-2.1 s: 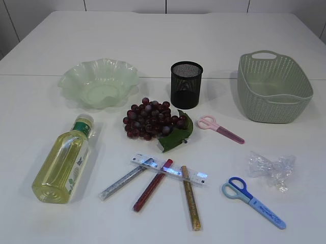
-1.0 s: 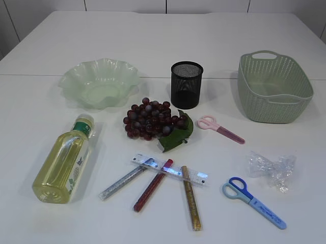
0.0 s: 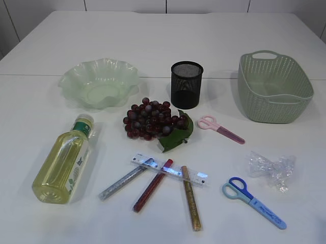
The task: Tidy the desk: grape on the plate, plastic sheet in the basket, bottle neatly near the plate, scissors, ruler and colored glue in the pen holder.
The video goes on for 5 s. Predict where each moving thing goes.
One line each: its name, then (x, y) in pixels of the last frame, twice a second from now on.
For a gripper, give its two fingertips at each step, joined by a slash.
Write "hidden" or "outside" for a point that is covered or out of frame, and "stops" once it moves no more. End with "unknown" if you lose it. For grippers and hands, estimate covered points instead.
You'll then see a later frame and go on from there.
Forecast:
robot's left gripper: outside outside (53, 36)/(72, 28) (142, 66)/(159, 59) (143, 97)/(156, 86) (158, 115)/(177, 95) (160, 128)/(177, 109) (162, 133)/(177, 114) (164, 132)/(176, 117) (168, 127)/(173, 121) (171, 125)/(173, 122)

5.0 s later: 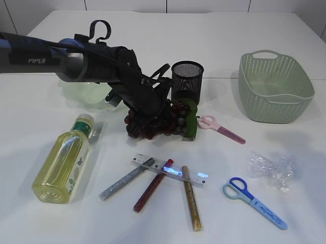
dark red grape bunch with leaf: (161, 120) (163, 118) (165, 106) (166, 80) (166, 54) (154, 26) (94, 15) (76, 22) (90, 42) (98, 81) (99, 83)
robot's left gripper: (171, 125)/(173, 122) (172, 119)/(174, 116) (173, 99)/(175, 96) (171, 72)/(173, 69) (168, 45)/(171, 41) outside outside outside (93, 25)/(94, 22) (93, 47)/(101, 28) (86, 48)/(101, 33)

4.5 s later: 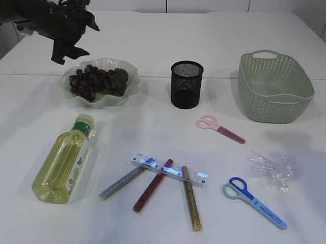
crumpled clear plastic sheet: (273, 169) (273, 169) (273, 169) (273, 169) (273, 169) (273, 169) (273, 169) (274, 171) (275, 172) (276, 171) (273, 130)
robot's left gripper: (93, 48)/(101, 28) (85, 48)/(100, 33) (66, 51)/(86, 47) (30, 37)/(51, 36) outside/(17, 76) outside stops
robot's right gripper: outside outside outside outside (296, 147)/(323, 131) (277, 162)/(289, 139) (266, 174)/(276, 149) (263, 181)/(271, 156) (262, 184)/(268, 165) (264, 178)/(266, 172) (258, 138)/(261, 133)

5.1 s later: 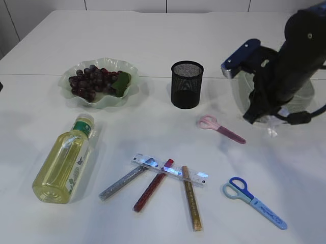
crumpled clear plastic sheet: (271, 117) (270, 109) (269, 101) (268, 95) stops
robot's left gripper: outside outside outside/(3, 90) outside/(3, 90) outside/(11, 65) (14, 82)/(32, 81) (44, 127)/(67, 125) (45, 137)/(78, 139) (46, 154)/(79, 156) (49, 158)/(82, 159) (53, 167)/(84, 169)
robot's right gripper: (255, 122)/(259, 117) (282, 54)/(288, 51) (275, 56)/(286, 53) (276, 68)/(302, 64) (304, 75)/outside outside outside stops

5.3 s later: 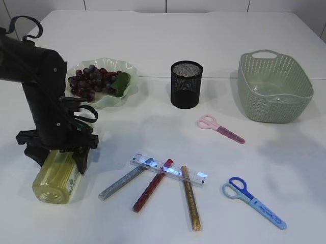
bottle of yellow tea: (65, 162) (65, 161) (65, 160) (62, 153) (50, 135) (34, 116) (40, 86) (59, 76) (77, 87) (92, 96) (95, 100)
robot's left gripper: (54, 169)/(84, 171) (58, 169)/(80, 170) (59, 169)/(81, 170) (59, 158)/(80, 161) (47, 144)/(68, 149) (27, 129)/(50, 133) (40, 94)/(62, 98) (64, 88)/(84, 93) (75, 96)/(94, 100) (96, 102)/(113, 106) (101, 108)/(117, 111)

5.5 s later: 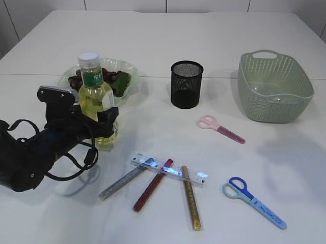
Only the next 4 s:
robot's left gripper: (97, 107)/(119, 111) (96, 93)/(119, 96) (84, 42)/(110, 45) (51, 43)/(79, 44) (11, 130)/(42, 128) outside/(20, 132) outside/(20, 139) stops
robot's right gripper: outside outside outside outside (325, 125)/outside (300, 118)/outside (243, 81)/(270, 74) (218, 93)/(233, 83) (215, 117)/(227, 106)

